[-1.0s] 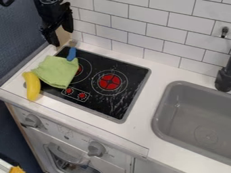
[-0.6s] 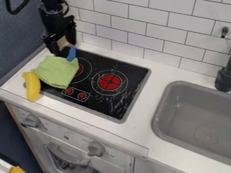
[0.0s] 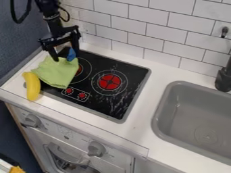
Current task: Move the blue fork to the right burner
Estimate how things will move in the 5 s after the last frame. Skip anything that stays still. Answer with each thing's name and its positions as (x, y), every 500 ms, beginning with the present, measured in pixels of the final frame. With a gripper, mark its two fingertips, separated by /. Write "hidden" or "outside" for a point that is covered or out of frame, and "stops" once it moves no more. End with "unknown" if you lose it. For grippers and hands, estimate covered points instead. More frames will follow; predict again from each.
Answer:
blue-handled fork: (72, 52) (72, 52) (72, 52) (72, 52) (74, 50) (76, 47) (95, 42) (112, 55) (110, 73) (106, 89) (105, 94)
black robot gripper: (57, 61)/(77, 56) (56, 56)/(77, 51) (61, 58)/(81, 53) (65, 60)/(82, 55) (69, 56)/(83, 53) (73, 52)/(84, 51) (93, 49)/(104, 45) (110, 63)/(123, 56) (113, 84)/(124, 76) (110, 102)/(120, 94) (107, 100)/(119, 90)

